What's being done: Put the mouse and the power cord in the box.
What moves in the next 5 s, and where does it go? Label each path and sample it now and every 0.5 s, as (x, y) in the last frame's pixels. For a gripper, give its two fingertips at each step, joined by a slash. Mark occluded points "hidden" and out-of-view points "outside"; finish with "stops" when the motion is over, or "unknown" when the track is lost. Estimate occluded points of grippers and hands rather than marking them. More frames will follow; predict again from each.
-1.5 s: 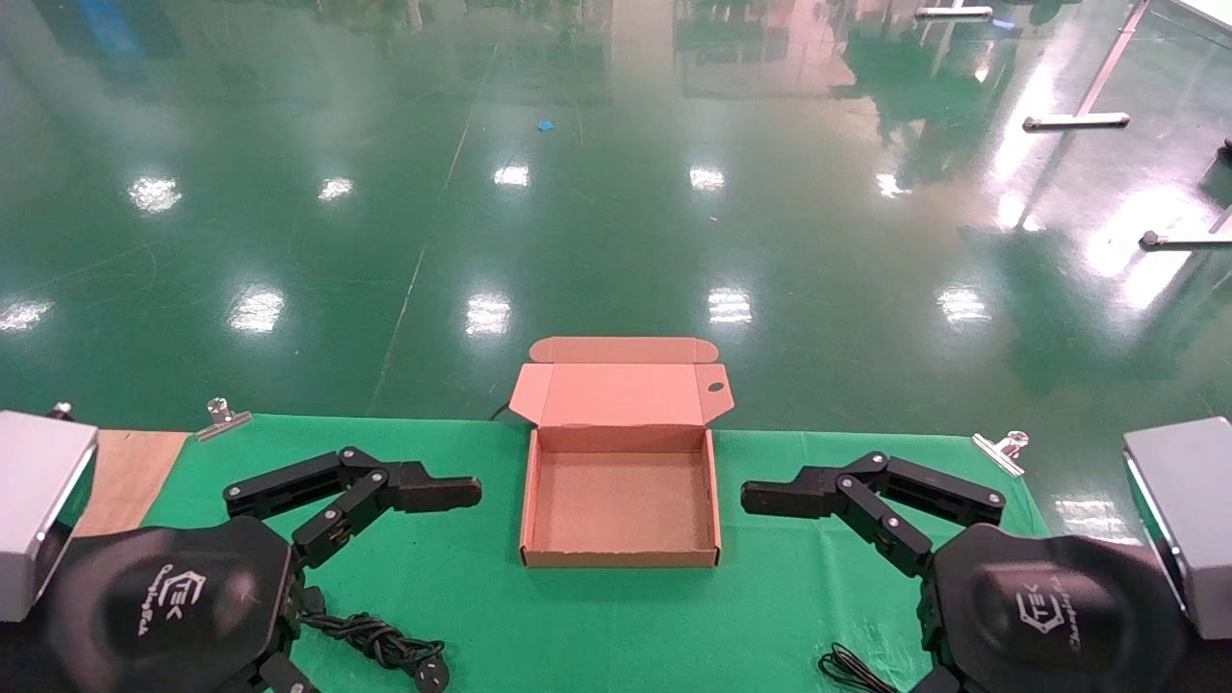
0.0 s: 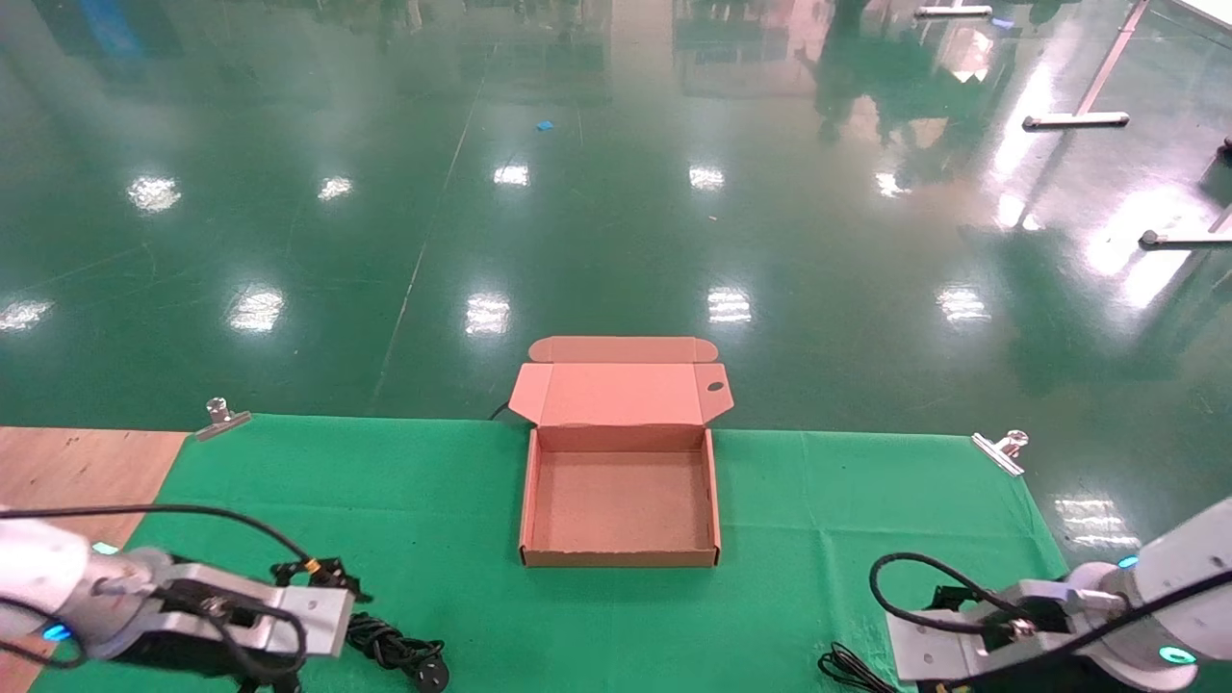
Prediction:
black bundled power cord: (379, 645) (379, 645) (379, 645) (379, 645) (388, 639) (386, 652) (387, 634) (434, 465) (540, 313) (588, 360) (629, 455)
black wired mouse: (905, 685) (905, 685) (905, 685) (905, 685) (905, 687) (920, 659) (900, 607) (753, 484) (729, 379) (741, 418) (770, 471)
robot's left gripper: outside/(370, 609) (356, 674)/(381, 594) (352, 649)/(375, 573) (340, 655)/(362, 586) (354, 653)/(368, 609) (366, 659)/(373, 640) (354, 621)/(357, 612) (417, 415)/(418, 408) (503, 306)/(504, 299) (553, 351)/(553, 345) (606, 445)/(604, 440)
robot's right gripper: outside/(916, 668) outside/(886, 658) outside/(888, 660) outside/(880, 668) outside/(878, 691) outside/(873, 689) (839, 594)/(838, 587) (766, 430)/(765, 422) (717, 345)/(716, 338) (729, 374)/(728, 367) (770, 423)/(769, 416)

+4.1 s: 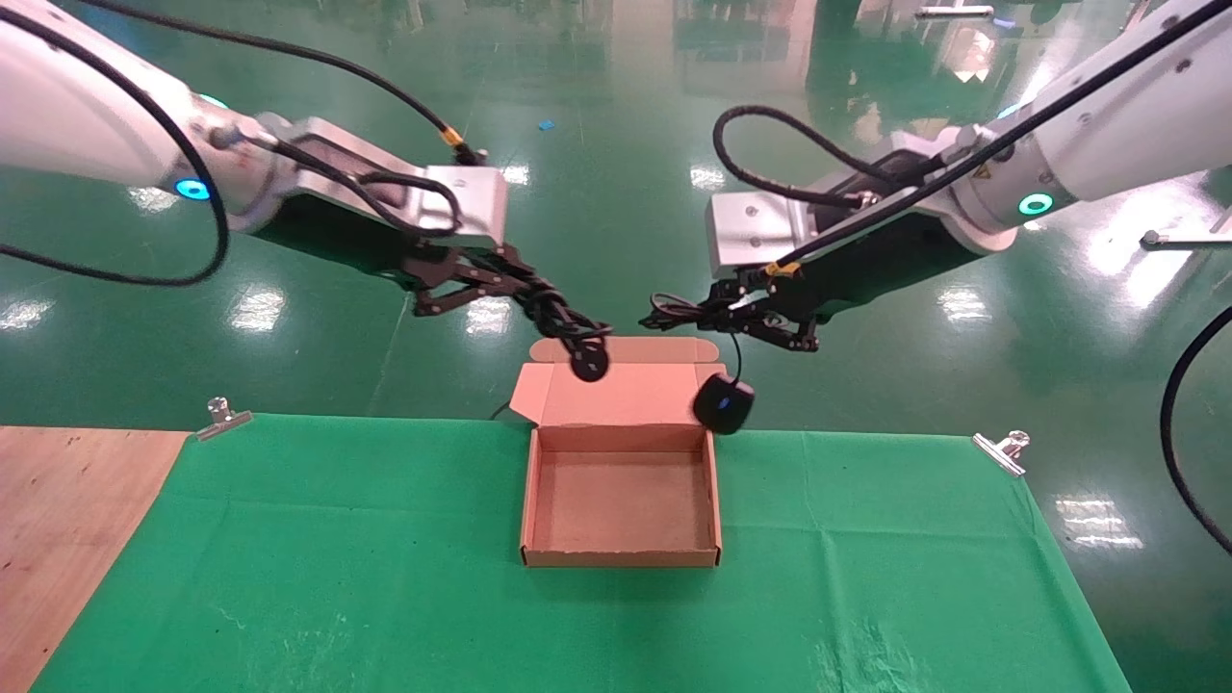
black bundled power cord: (551, 316) (597, 372) (637, 476) (631, 506) (623, 513) stops
black wired mouse: (716, 379) (747, 427) (776, 482) (774, 484) (733, 469) (674, 448) (611, 426) (613, 445) (630, 474) (638, 486) (639, 486)
robot's left gripper: (513, 313)/(514, 306) (564, 366)/(563, 360) (610, 455)/(609, 450) (619, 463)/(618, 456) (613, 455)/(604, 432) (527, 427)/(500, 379) (440, 454)/(401, 392) (434, 460)/(393, 396) (433, 460)/(392, 396) (445, 463)/(404, 398) (478, 478)/(439, 405)
robot's right gripper: (717, 347)/(716, 339) (736, 385)/(735, 377) (777, 429)/(776, 422) (782, 441)/(781, 434) (724, 424)/(723, 418) (651, 408)/(650, 401) (604, 404)/(604, 398) (629, 467)/(629, 461) (638, 480)/(637, 469) (629, 509)/(631, 475) (604, 566)/(621, 500)

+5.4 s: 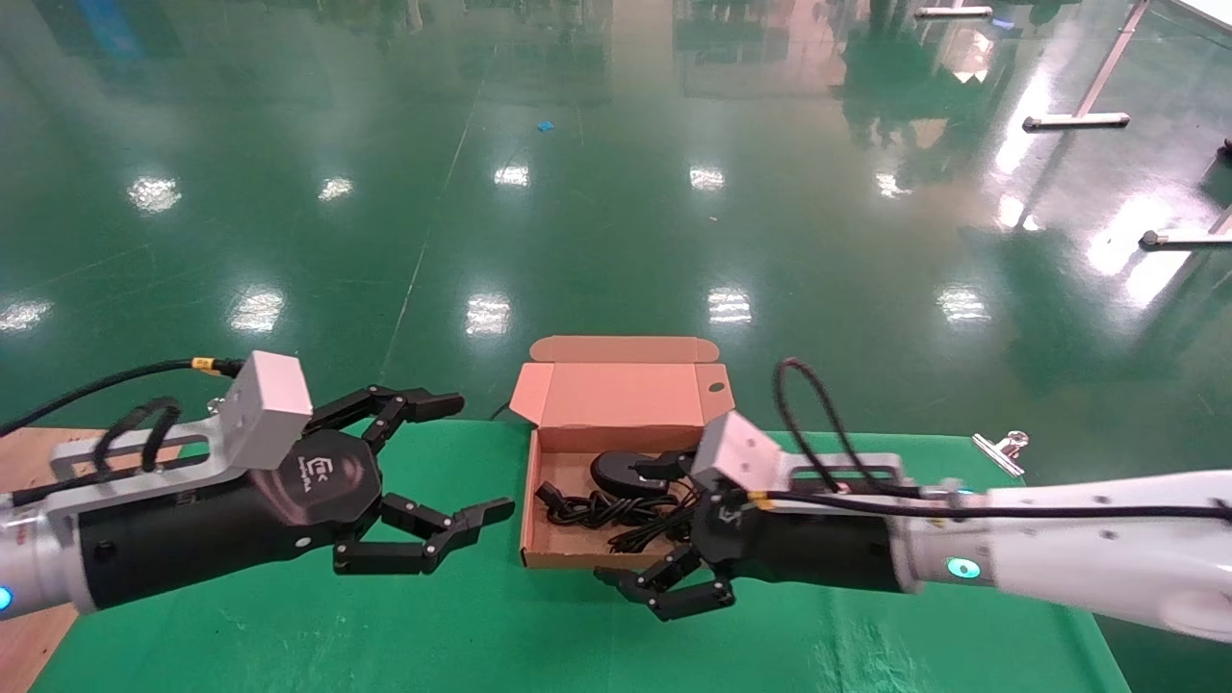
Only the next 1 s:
robot's left gripper: (495, 500)/(460, 414) (496, 559)/(473, 444) (460, 679)/(462, 508)
robot's right gripper: (605, 581)/(632, 499) (650, 603)/(675, 496) outside/(749, 542)

